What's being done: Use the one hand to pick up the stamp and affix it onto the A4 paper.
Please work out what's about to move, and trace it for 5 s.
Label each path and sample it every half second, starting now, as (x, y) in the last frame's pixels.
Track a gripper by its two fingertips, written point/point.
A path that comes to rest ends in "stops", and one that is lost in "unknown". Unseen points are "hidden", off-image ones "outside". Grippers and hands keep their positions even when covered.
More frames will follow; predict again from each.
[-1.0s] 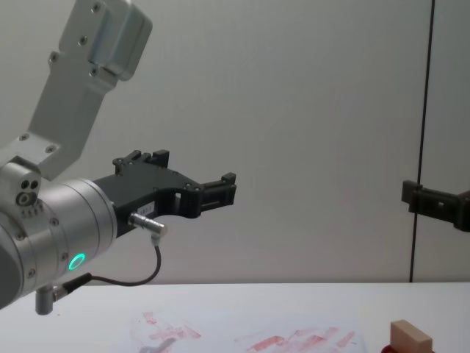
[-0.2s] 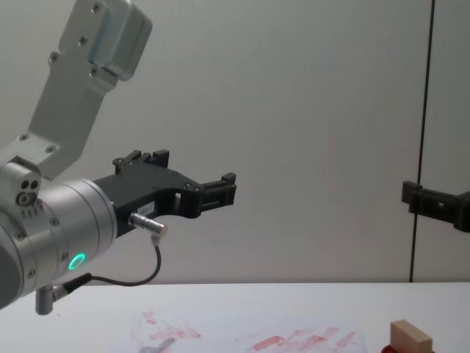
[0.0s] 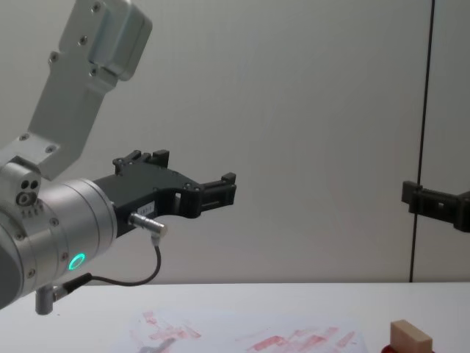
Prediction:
wooden block stamp: (411, 341) (411, 341) (411, 341) (411, 341) (411, 341) (411, 340) (410, 337) (409, 335) (387, 302) (332, 272) (306, 300)
robot's right gripper: (409, 182)/outside (413, 188)/outside (417, 241)/outside (384, 285)/(445, 267) (381, 322)/(441, 301) (380, 336)/(438, 312) (390, 335)/(424, 320) (402, 331)/(415, 326) (386, 291)/(400, 286) (327, 259)/(340, 255) (292, 313)/(304, 308)

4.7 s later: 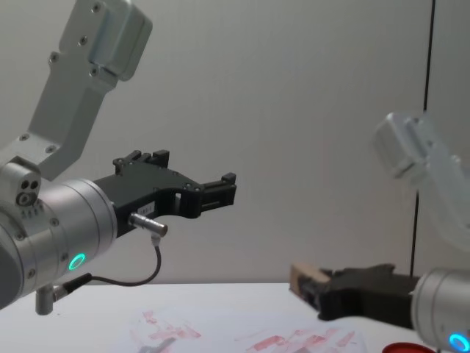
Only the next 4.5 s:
wooden block stamp: (310, 285) (303, 311) (296, 336) (306, 323) (357, 289) (415, 311) (421, 326) (417, 341) stops
robot's right gripper: (304, 273)/(317, 268) (291, 338)/(304, 333) outside/(302, 351) (287, 303)/(300, 299) (353, 269)/(366, 266) (412, 300)/(425, 297) (415, 316)/(428, 312) (409, 325)/(427, 319) (394, 332)/(438, 316) (388, 334)/(444, 314)

